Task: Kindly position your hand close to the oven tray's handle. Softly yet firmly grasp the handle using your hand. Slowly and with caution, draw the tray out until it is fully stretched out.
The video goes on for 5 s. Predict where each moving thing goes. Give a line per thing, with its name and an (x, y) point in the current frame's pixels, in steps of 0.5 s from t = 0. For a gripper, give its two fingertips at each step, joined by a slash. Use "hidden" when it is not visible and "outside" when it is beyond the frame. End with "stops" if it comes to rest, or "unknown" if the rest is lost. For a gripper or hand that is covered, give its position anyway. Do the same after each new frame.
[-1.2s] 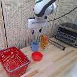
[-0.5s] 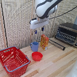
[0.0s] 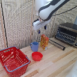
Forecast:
gripper: (45, 29)/(40, 32) (49, 29)/(44, 33) (52, 30)/(48, 35) (57, 29)/(53, 34) (62, 30)/(58, 35) (65, 31)/(61, 35) (68, 33)/(63, 37) (70, 34)/(65, 38) (71, 34)/(67, 38) (71, 35)/(66, 39) (70, 36)/(68, 38)

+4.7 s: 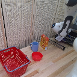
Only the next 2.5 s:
black oven tray: (70, 35) (70, 35) (70, 35) (68, 35) (66, 36) (66, 36)
gripper: (70, 36)/(66, 39) (70, 36)/(68, 37) (69, 36)/(69, 36) (66, 37)/(66, 38) (65, 38)/(65, 38) (63, 38)/(63, 39)

